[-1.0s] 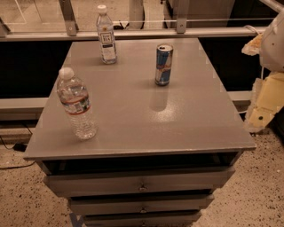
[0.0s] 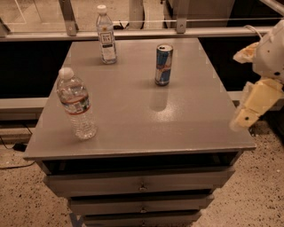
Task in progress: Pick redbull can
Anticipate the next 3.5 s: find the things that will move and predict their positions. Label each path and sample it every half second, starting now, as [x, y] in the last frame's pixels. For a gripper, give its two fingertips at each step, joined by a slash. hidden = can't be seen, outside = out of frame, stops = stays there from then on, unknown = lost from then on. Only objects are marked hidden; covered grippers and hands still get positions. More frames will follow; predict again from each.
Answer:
red bull can: [164, 65] [164, 65] [164, 65] [164, 65] [164, 65] [164, 65] [165, 62] [166, 59]
robot gripper: [235, 127]/[234, 58] [209, 121]/[214, 64] [188, 111]/[200, 64] [170, 100]/[187, 61] [158, 91]/[177, 55] [153, 82]/[170, 55] [153, 74]/[167, 53] [155, 65]/[168, 49]

